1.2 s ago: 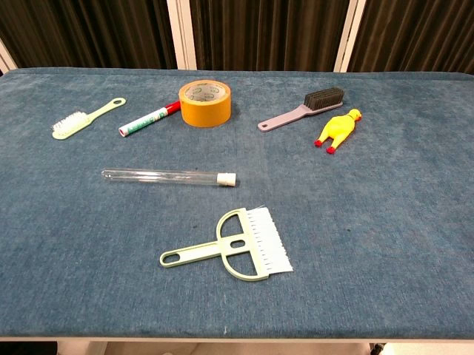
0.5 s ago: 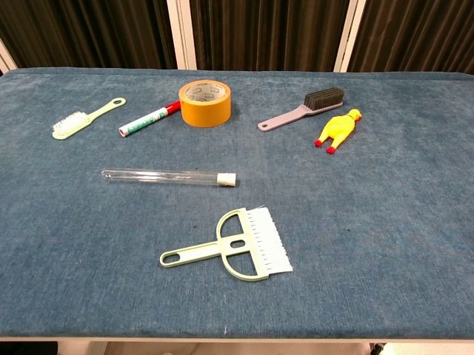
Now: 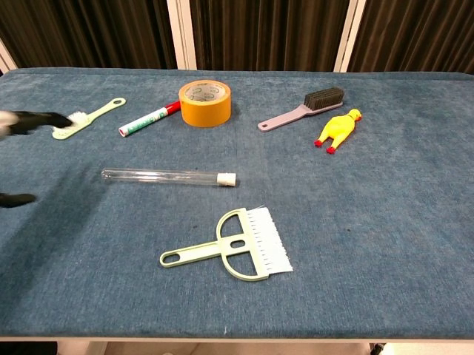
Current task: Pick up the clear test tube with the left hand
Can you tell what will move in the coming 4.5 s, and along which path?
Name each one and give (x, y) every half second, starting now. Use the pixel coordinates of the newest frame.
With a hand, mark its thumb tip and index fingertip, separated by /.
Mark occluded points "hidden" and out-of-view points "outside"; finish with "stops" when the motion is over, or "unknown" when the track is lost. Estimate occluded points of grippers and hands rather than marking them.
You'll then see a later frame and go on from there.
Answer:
clear test tube with white cap: (169, 177) (169, 177) (169, 177) (169, 179) (169, 180) (168, 183) (173, 183) (171, 166) (156, 126) (118, 50)
left robot hand: (36, 198)/(72, 124) (123, 189)/(153, 145) (153, 183)/(172, 157) (164, 185)/(179, 164) (166, 188)/(176, 173) (170, 191)/(176, 180) (178, 191)/(184, 179) (178, 175)/(184, 163) (162, 136)/(170, 123) (124, 56)/(135, 40)

